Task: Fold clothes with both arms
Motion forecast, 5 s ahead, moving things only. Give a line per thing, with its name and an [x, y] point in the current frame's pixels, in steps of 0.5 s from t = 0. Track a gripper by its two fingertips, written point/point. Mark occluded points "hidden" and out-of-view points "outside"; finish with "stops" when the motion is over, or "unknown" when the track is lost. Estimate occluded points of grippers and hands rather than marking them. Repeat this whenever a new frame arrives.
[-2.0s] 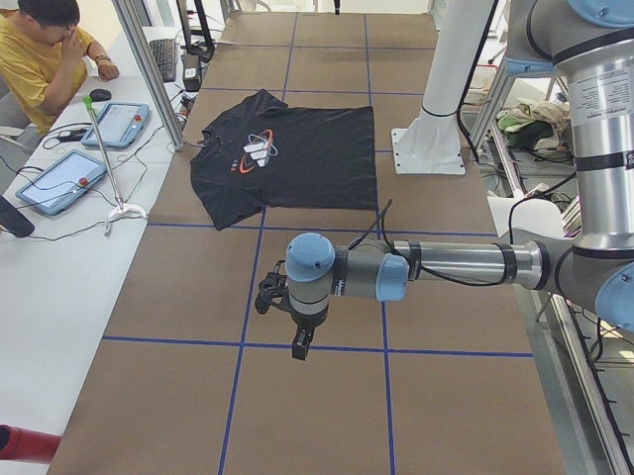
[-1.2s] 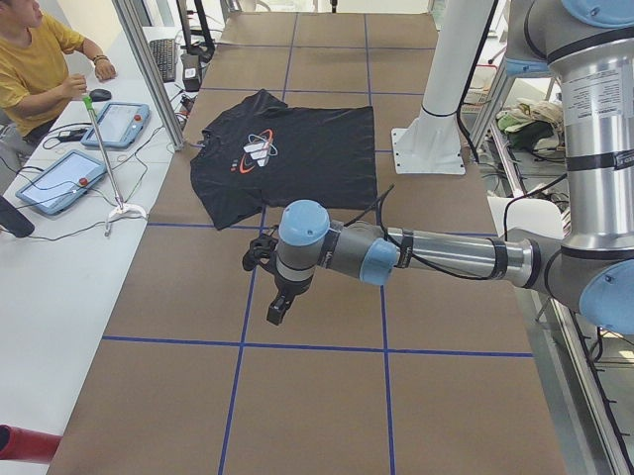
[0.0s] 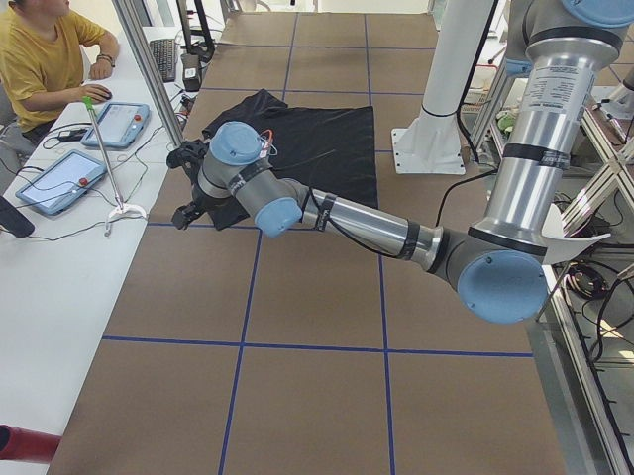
robot's left gripper: [185, 225]/[215, 207] [205, 201]/[231, 184] [211, 199]/[237, 183] [212, 201]/[237, 185] stops
robot's right gripper: [292, 6]/outside [275, 40]/[274, 33] [260, 74]/[261, 67] [258, 89]/[260, 81] [259, 93]/[261, 86] [259, 92]/[260, 88] [259, 92]/[260, 89] [257, 90]/[257, 90] [247, 100]/[247, 100] [247, 117]/[247, 117] [249, 125]/[252, 123]

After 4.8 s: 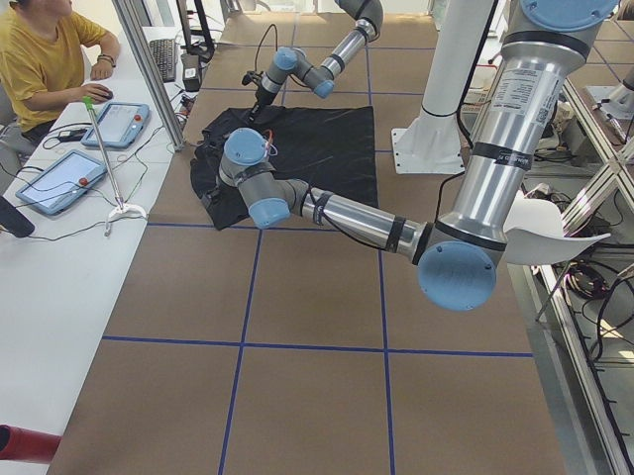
robot's left gripper: [213, 204]/[237, 187] [210, 209]/[233, 192] [211, 217]/[226, 197] [214, 226]/[222, 205] [212, 231]/[218, 213] [216, 230]/[221, 216] [218, 226]/[220, 220] [217, 219]/[217, 218] [216, 199]/[216, 198] [232, 179]/[232, 179] [242, 171]/[242, 171]
robot's right gripper: [250, 123]/[250, 123] [246, 121]/[252, 114] [253, 91]/[257, 82] [260, 74]/[263, 65] stops

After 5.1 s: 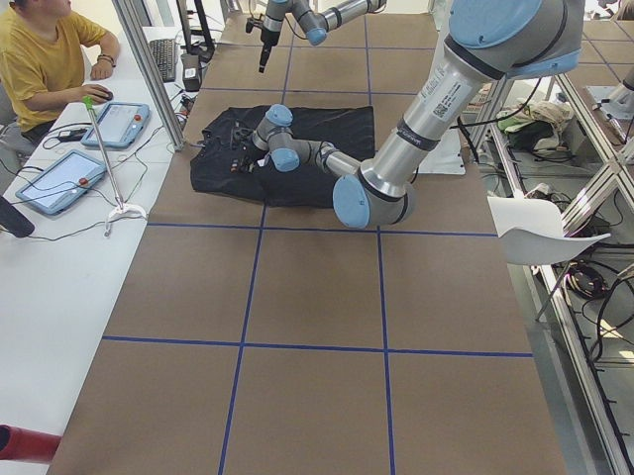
robot's left gripper: [241, 171]/[241, 171] [239, 173]/[239, 170] [241, 172]/[248, 156] [269, 174]/[278, 154] [319, 187]/[324, 165] [357, 208]/[359, 185] [373, 211]/[372, 190] [373, 211]/[373, 196] [373, 207]/[372, 196] [372, 202]/[372, 201] [372, 199]/[372, 199]
robot's right gripper: [261, 72]/[264, 63] [261, 72]/[264, 63] [266, 73]/[270, 65] [301, 84]/[304, 76] [343, 94]/[345, 87] [361, 94]/[363, 87] [363, 93]/[364, 86] [363, 93]/[364, 85] [363, 93]/[364, 85] [362, 93]/[364, 86] [363, 98]/[365, 90]

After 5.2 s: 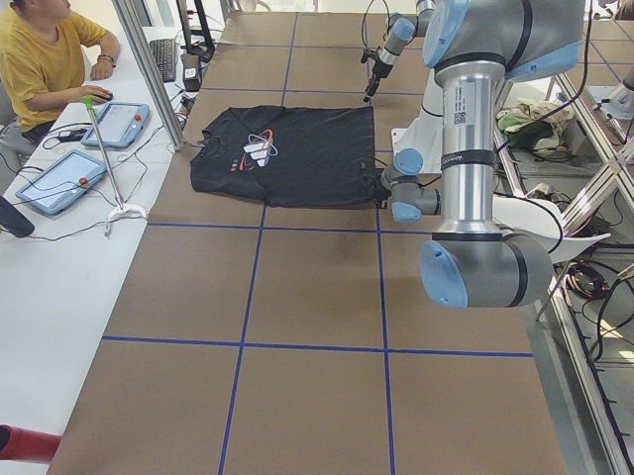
black T-shirt: [285, 156] [285, 156] [285, 156] [285, 156] [286, 155] [288, 153] [301, 151] [324, 147] [317, 149] [309, 151] [303, 152]
robot's left gripper: [373, 198]/[373, 198] [373, 197]/[373, 196] [373, 196]/[373, 196] [373, 196]/[373, 195] [373, 195]/[373, 194] [375, 190]/[375, 189] [392, 165]/[392, 165] [415, 134]/[415, 133] [391, 142]/[391, 141] [343, 165]/[344, 164] [314, 160]/[314, 160]
robot's right gripper: [365, 101]/[366, 92] [371, 108]/[372, 100] [373, 111]/[373, 105] [372, 109]/[373, 107] [372, 109]/[372, 108] [371, 106]/[371, 105] [383, 89]/[383, 89] [409, 77]/[409, 77] [386, 75]/[386, 75] [344, 85]/[344, 84] [320, 68]/[320, 68]

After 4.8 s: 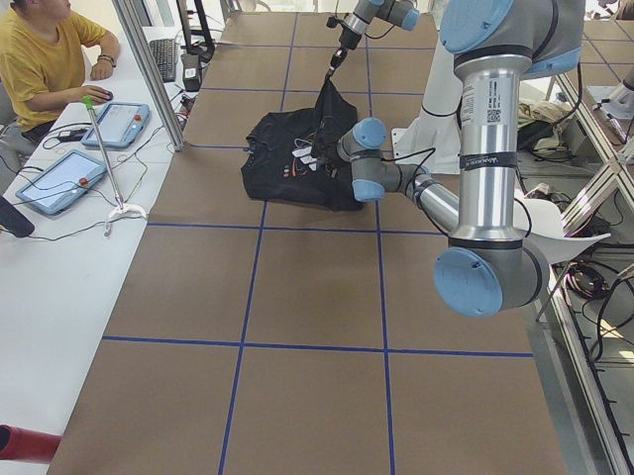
black T-shirt: [305, 152] [299, 152] [294, 151] [292, 153] [290, 156] stops
robot's left gripper: [325, 165]/[325, 165] [298, 156]/[298, 155] [267, 165]/[267, 164] [253, 181]/[253, 180] [245, 195]/[245, 194] [241, 194]/[246, 186] [249, 190]/[263, 173] [274, 204]/[287, 185] [305, 211]/[316, 190] [316, 210]/[325, 190] [318, 211]/[326, 193]
robot's right gripper: [328, 75]/[328, 75] [308, 66]/[308, 66] [289, 70]/[289, 70] [275, 78]/[275, 78] [271, 85]/[271, 85] [267, 87]/[272, 83] [269, 82]/[276, 74] [276, 79]/[282, 71] stops

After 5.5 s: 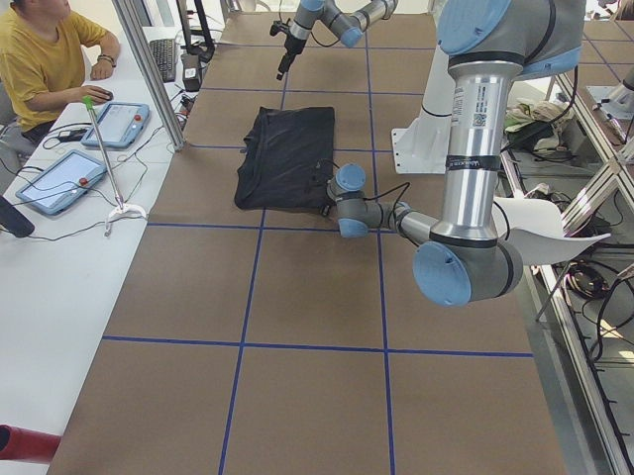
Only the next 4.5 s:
black T-shirt: [287, 159] [284, 160] [281, 161] [277, 162] [260, 163] [253, 164] stops
robot's left gripper: [321, 210]/[328, 196] [323, 210]/[328, 198] [324, 204]/[325, 203] [290, 209]/[290, 209] [224, 211]/[224, 211] [199, 211]/[202, 208] [202, 215]/[218, 201] [209, 219]/[227, 202] stops
robot's right gripper: [279, 79]/[285, 71] [279, 79]/[285, 71] [279, 80]/[285, 72] [280, 81]/[286, 73] [281, 82]/[286, 74] [282, 84]/[288, 76] [274, 96]/[280, 88] [251, 116]/[259, 109] [251, 127]/[258, 119] [256, 133]/[262, 125]

